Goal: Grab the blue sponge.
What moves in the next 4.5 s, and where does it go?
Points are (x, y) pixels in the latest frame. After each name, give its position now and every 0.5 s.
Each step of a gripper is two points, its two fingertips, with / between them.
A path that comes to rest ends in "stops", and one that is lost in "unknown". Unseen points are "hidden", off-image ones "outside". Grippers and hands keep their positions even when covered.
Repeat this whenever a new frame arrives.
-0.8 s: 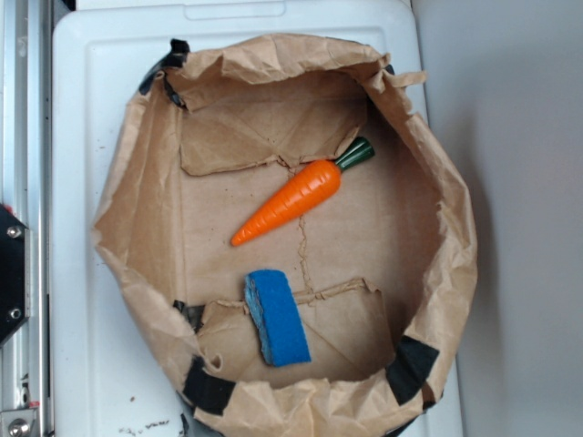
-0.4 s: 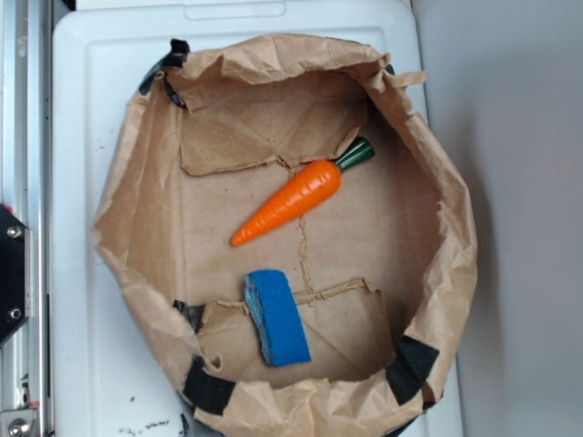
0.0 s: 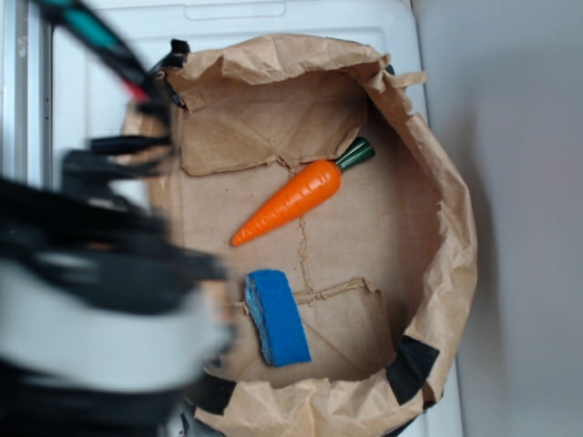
blue sponge: (277, 318) (277, 318) (277, 318) (277, 318) (277, 318) (278, 319) (277, 322) (285, 340) (331, 313) (363, 271)
robot's right gripper: (112, 240)/(118, 382) (324, 232)/(305, 347) (325, 228)/(306, 342) (297, 220)/(264, 314) (312, 208)/(281, 293) (288, 246)/(245, 317) (273, 261)/(228, 324) (253, 280)/(224, 329) (292, 256)/(274, 324) (288, 195)/(291, 278)

